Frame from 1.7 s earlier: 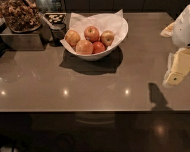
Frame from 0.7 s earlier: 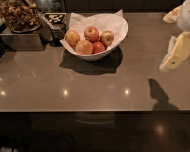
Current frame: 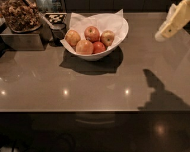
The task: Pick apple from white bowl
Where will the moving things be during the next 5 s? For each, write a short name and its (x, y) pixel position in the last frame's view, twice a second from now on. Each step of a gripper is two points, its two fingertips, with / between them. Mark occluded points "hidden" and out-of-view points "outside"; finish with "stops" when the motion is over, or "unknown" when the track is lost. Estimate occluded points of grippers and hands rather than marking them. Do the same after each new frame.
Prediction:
robot gripper: (159, 38)/(166, 0) (152, 31)/(157, 0) (145, 24)/(147, 0) (135, 21)/(137, 0) (121, 26)/(124, 0) (110, 31)/(114, 1) (107, 35)/(111, 3) (105, 40)/(108, 9) (103, 42)/(107, 14) (103, 45)/(107, 17) (102, 46)/(105, 23)

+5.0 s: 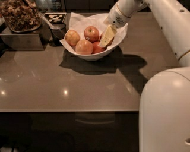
red-green apple: (107, 39) (106, 39) (106, 38) (107, 37) (107, 37) (109, 38) (110, 38) (110, 37) (115, 29) (117, 19) (118, 13)
large pale red apple: (84, 48) (84, 48) (84, 48) (84, 48) (85, 48) (86, 48) (86, 47) (86, 47) (88, 47) stops
yellowish apple: (72, 38) (72, 38) (72, 38) (73, 38) (73, 38) (74, 37) (75, 37) (76, 36) stops
robot gripper: (102, 46)/(105, 23) (101, 45)/(103, 28) (102, 47)/(103, 31) (103, 49)/(105, 33) (104, 50)/(106, 33) (106, 49)/(107, 33) (107, 48)/(108, 32) (107, 46)/(109, 31) (111, 37)/(113, 23) (114, 28)/(116, 13) (114, 22)/(117, 8)

